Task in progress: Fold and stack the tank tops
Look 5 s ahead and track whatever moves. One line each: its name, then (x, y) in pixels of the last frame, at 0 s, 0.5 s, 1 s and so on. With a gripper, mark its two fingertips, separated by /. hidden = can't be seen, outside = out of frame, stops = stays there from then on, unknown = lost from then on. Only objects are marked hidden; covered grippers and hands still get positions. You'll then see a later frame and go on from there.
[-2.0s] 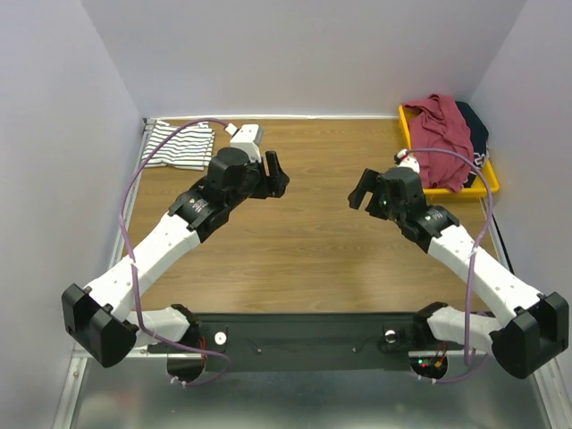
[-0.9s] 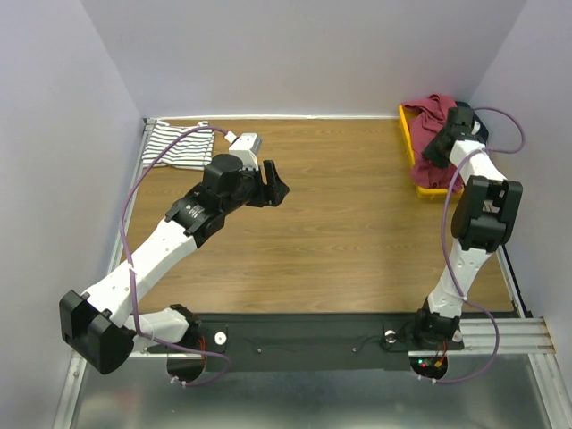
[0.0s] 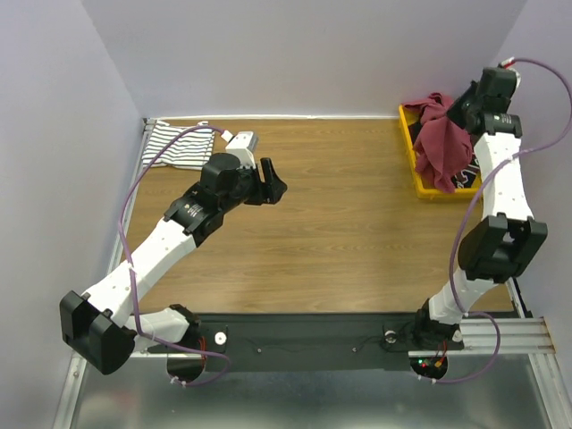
red tank top: (442, 143) (343, 170) (299, 217) (299, 217) (299, 217) (302, 216) (306, 213) (307, 201) (309, 150) (296, 176) (294, 203)
robot's left gripper: (266, 185)/(287, 186) (252, 189)/(273, 184) (247, 233)/(257, 229) (270, 248)/(283, 246) (275, 239)/(288, 237) (285, 239)/(286, 239) (280, 203)/(280, 203) (262, 195)/(262, 195) (258, 99)/(258, 99) (240, 208)/(240, 208) (236, 234)/(236, 234)
robot's right gripper: (447, 110)/(447, 110) (343, 135)/(343, 135) (341, 219)/(360, 223) (335, 245)/(351, 249) (330, 245)/(341, 248) (336, 222)/(336, 222) (347, 205)/(347, 205) (357, 189)/(357, 189) (365, 75)/(365, 75) (329, 187)/(329, 187) (321, 207)/(339, 208)

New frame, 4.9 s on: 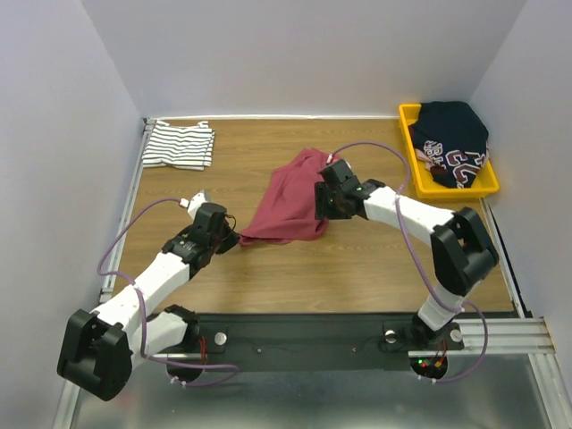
red tank top: (295, 202) (293, 206) (293, 206) (293, 206) (296, 206) (308, 186) (311, 180) (306, 174) (305, 170) (306, 169) (310, 168)
robot's left gripper: (237, 235)/(237, 235) (232, 230)/(242, 225) (258, 244)/(262, 244) (263, 255)/(274, 253) (272, 250)/(272, 250) (297, 146)/(297, 146) (296, 138)/(296, 138) (297, 113)/(297, 113) (300, 115)/(300, 115) (304, 111)/(304, 111) (317, 107)/(317, 107)
robot's right gripper: (317, 216)/(334, 216) (311, 226)/(328, 227) (314, 237)/(330, 238) (315, 236)/(331, 237) (317, 236)/(333, 238) (341, 203)/(357, 209) (334, 229)/(346, 234) (320, 221)/(331, 226) (295, 220)/(305, 223) (296, 222)/(307, 225) (300, 215)/(309, 219)

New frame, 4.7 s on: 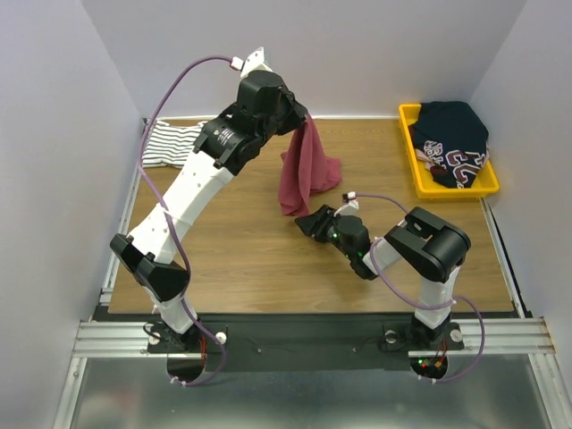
red tank top: (307, 169) (313, 167) (318, 166) (316, 163) (314, 160) (312, 157) (275, 149) (293, 155) (325, 112) (304, 160) (310, 201)
robot's left gripper: (305, 110)/(305, 110) (325, 103)/(325, 103) (330, 102)/(330, 102) (333, 99)/(333, 99) (334, 100)/(334, 100) (287, 89)/(287, 89) (209, 78)/(209, 78) (211, 86)/(211, 86) (250, 38)/(250, 38) (245, 176)/(245, 176) (240, 231)/(240, 230)
robot's right gripper: (296, 219)/(307, 222) (301, 216)/(310, 220) (308, 213)/(316, 218) (311, 206)/(319, 210) (317, 206)/(317, 206) (331, 186)/(331, 186) (380, 140)/(380, 140) (379, 105)/(379, 105) (394, 36)/(394, 36) (373, 179)/(373, 179) (370, 239)/(380, 241)

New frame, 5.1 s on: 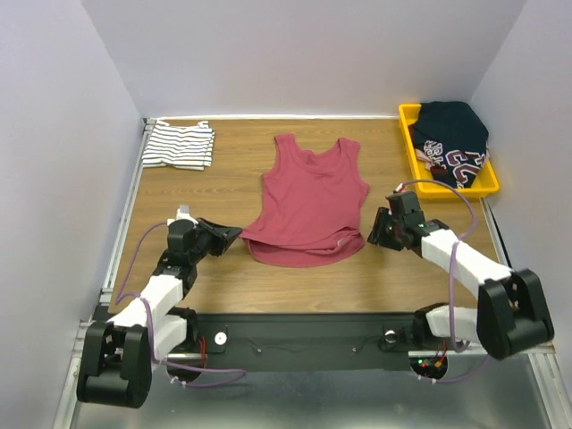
red tank top: (310, 204) (310, 204) (310, 204) (311, 205) (315, 198) (312, 173) (297, 164) (273, 160) (279, 164) (296, 173) (303, 102)
robot's left gripper: (239, 230)/(239, 229) (238, 237)/(239, 237) (238, 239)/(238, 239) (238, 241)/(238, 240) (238, 234)/(238, 234) (207, 154)/(207, 153) (221, 124)/(221, 123) (209, 76)/(209, 76) (198, 114)/(198, 113) (226, 150)/(226, 149) (232, 10)/(232, 10)
robot's right gripper: (368, 239)/(380, 243) (367, 253)/(377, 259) (359, 243)/(367, 250) (357, 243)/(360, 246) (377, 244)/(377, 244) (388, 156)/(388, 156) (353, 131)/(353, 131) (317, 134)/(317, 134) (373, 159)/(373, 159) (359, 155)/(359, 155) (375, 47)/(375, 47)

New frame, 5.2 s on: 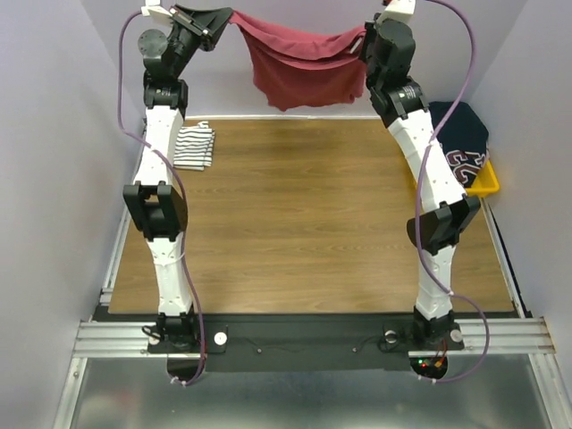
red tank top: (305, 67) (313, 132) (318, 175) (318, 176) (317, 178) (315, 179) (313, 184) stops
robot's left gripper: (228, 9)/(228, 8) (254, 149)/(254, 148) (265, 207)/(266, 206) (263, 207)/(263, 207) (258, 207)/(258, 207) (247, 203)/(247, 202) (244, 204)/(244, 204) stops
robot's right gripper: (377, 31)/(377, 31) (362, 166)/(362, 166) (361, 226)/(373, 229) (363, 228)/(375, 233) (365, 223)/(373, 227) (380, 217)/(380, 217) (378, 224)/(389, 230) (371, 232)/(378, 237) (365, 239)/(372, 243) (359, 239)/(366, 244) (356, 239)/(362, 242)

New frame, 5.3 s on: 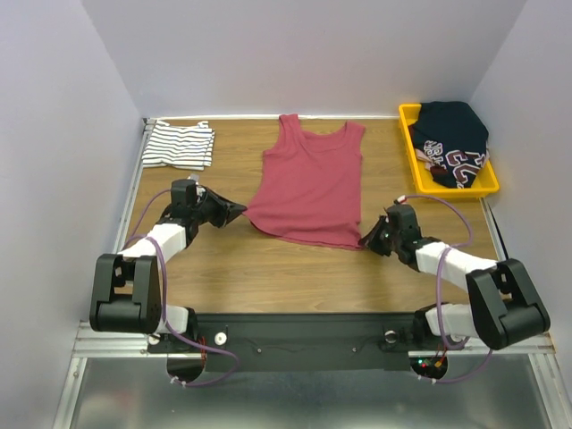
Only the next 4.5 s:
red tank top: (312, 187) (316, 175) (309, 138) (298, 94) (297, 96) (301, 149) (306, 181) (307, 194) (306, 206) (307, 211)
robot's left gripper: (245, 208)/(245, 208) (235, 191)/(235, 190) (202, 116)/(202, 115) (230, 26)/(230, 26) (220, 37)/(220, 37) (252, 164)/(252, 163) (245, 213)/(245, 213) (238, 244)/(238, 243) (238, 257)/(238, 257) (229, 254)/(241, 239)
robot's right gripper: (360, 242)/(360, 242) (406, 162)/(406, 162) (415, 91)/(415, 91) (373, 56)/(373, 56) (392, 44)/(392, 44) (371, 186)/(371, 186) (372, 231)/(372, 231) (379, 245)/(379, 245) (380, 252)/(380, 252) (379, 246)/(392, 257)

